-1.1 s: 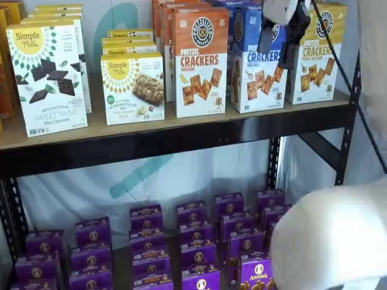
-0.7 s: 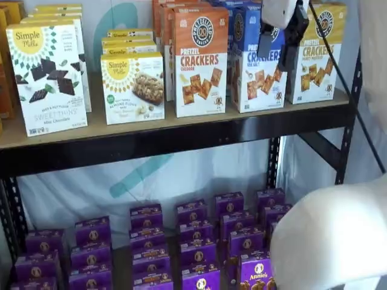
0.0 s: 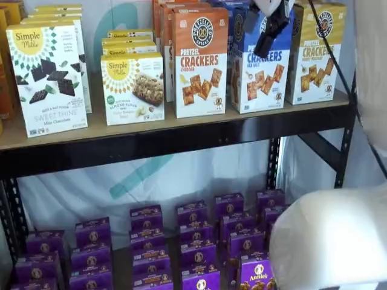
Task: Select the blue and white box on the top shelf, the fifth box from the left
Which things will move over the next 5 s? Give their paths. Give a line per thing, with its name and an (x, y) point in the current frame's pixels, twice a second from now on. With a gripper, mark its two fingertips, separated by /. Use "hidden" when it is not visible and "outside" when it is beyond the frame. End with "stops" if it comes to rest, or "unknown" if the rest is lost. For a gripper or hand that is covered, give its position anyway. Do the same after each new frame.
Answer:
black two-finger gripper: (248, 31)/(260, 56) (243, 14)/(253, 39) (243, 2)/(251, 25) (244, 0)/(251, 22) (247, 2)/(254, 23) (250, 4)/(258, 25) (249, 0)/(256, 18) (252, 2)/(259, 21) (255, 6)/(263, 26) (257, 10)/(266, 30) (259, 15)/(267, 32)

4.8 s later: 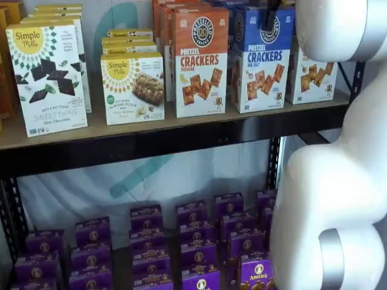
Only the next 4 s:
blue and white pretzel crackers box: (261, 58) (261, 58) (262, 58) (262, 58) (263, 58) (266, 58) (271, 63) (279, 76) (286, 92)
black two-finger gripper: (258, 13)/(267, 31) (259, 18)/(267, 33) (261, 23)/(267, 35) (261, 26)/(267, 36) (262, 25)/(268, 35) (266, 23)/(272, 33) (272, 26)/(278, 36) (280, 37)/(287, 48) (287, 52)/(293, 64)

